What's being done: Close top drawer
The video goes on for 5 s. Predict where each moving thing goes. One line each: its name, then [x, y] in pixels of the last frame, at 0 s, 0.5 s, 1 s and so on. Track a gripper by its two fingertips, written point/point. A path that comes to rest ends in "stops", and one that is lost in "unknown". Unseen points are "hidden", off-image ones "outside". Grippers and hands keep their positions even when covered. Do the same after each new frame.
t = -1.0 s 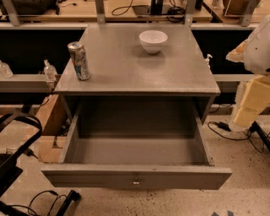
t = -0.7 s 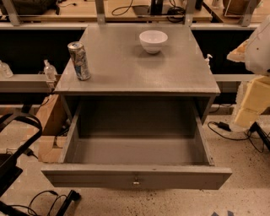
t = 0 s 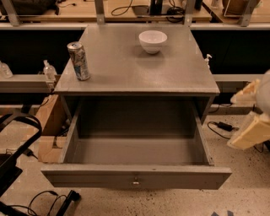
gray drawer with metal knob: [137, 143] [137, 143] [137, 143] [137, 143] [137, 143] [137, 143] [137, 141] [137, 138] [137, 134] [137, 125] [137, 121]
white gripper with yellow fingers: [231, 100]/[228, 144] [227, 134]/[225, 164] [223, 168]/[223, 184] [215, 193]/[216, 199] [201, 201]/[202, 206] [188, 208]/[189, 213] [179, 202]/[180, 206] [174, 187]/[174, 192] [173, 184]/[173, 188] [169, 167]/[169, 171] [166, 157]/[166, 160]

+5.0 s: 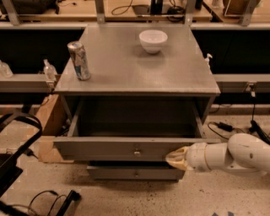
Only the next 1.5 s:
gray drawer with metal knob: [137, 121] [137, 116] [138, 109] [138, 104]
white gripper with yellow fingers: [166, 157]/[166, 160] [164, 148]/[164, 151] [163, 141]/[164, 144] [155, 134]/[155, 137]

